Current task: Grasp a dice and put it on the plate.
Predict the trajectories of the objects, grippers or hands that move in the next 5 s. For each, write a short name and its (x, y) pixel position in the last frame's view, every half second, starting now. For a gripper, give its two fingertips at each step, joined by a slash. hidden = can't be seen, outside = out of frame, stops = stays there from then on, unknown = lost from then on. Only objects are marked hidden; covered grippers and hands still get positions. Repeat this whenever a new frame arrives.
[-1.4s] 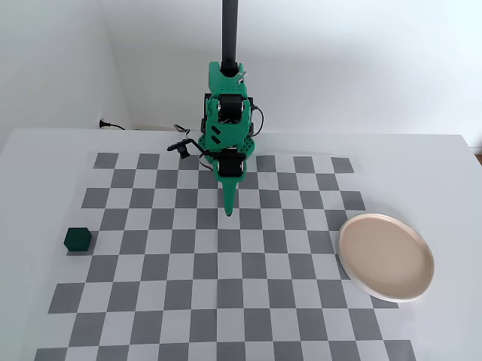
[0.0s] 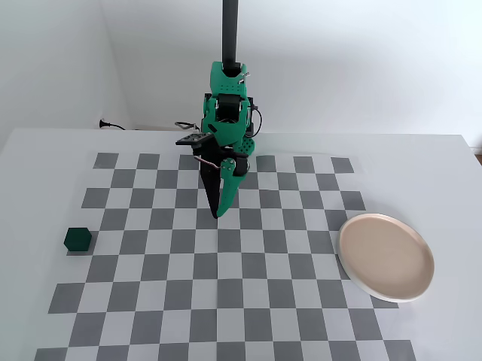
gripper: (216, 218)/(216, 218) (237, 221)/(237, 221) (238, 223)/(243, 223) (225, 241)/(246, 242) (141, 261)/(168, 270) (58, 234)/(75, 251) (42, 219)/(51, 238) (58, 228)/(67, 247) (65, 237)/(75, 257) (44, 235)/(54, 259) (57, 238)/(68, 262)

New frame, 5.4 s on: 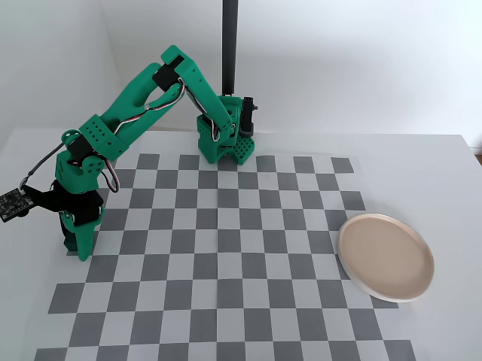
dark green cube: (78, 239) (80, 242) (82, 245) (83, 250) (84, 254) (80, 254) (74, 269) (104, 289) (195, 249) (298, 194) (348, 172)
gripper: (67, 239)/(80, 261) (79, 242)/(95, 263) (82, 242)/(99, 262) (84, 245)/(101, 263) (86, 248)/(97, 259) (86, 248)/(95, 257) (81, 262)/(90, 272) (98, 287)/(112, 297) (189, 273)/(209, 277) (295, 202)/(315, 197) (334, 178)/(350, 171)

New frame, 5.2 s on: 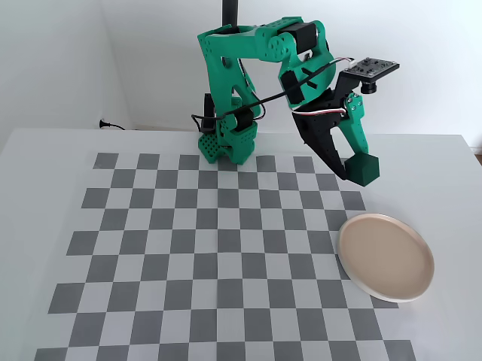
dark green cube: (362, 168) (386, 196) (417, 223) (410, 247) (400, 252) (384, 245) stops
gripper: (350, 182)/(364, 173) (371, 205)/(383, 196) (401, 230)/(413, 220) (395, 251)/(407, 243) (385, 255)/(396, 247) (387, 256)/(402, 245) (390, 249)/(406, 239) (369, 219)/(369, 219) (312, 182)/(312, 182) (259, 177)/(259, 177) (242, 195)/(242, 195)

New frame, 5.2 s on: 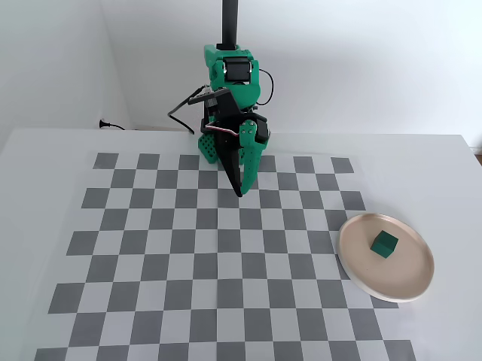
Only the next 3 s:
gripper: (241, 197)/(241, 197) (240, 206)/(240, 206) (241, 205)/(241, 205) (237, 220)/(237, 220) (221, 216)/(221, 216) stops

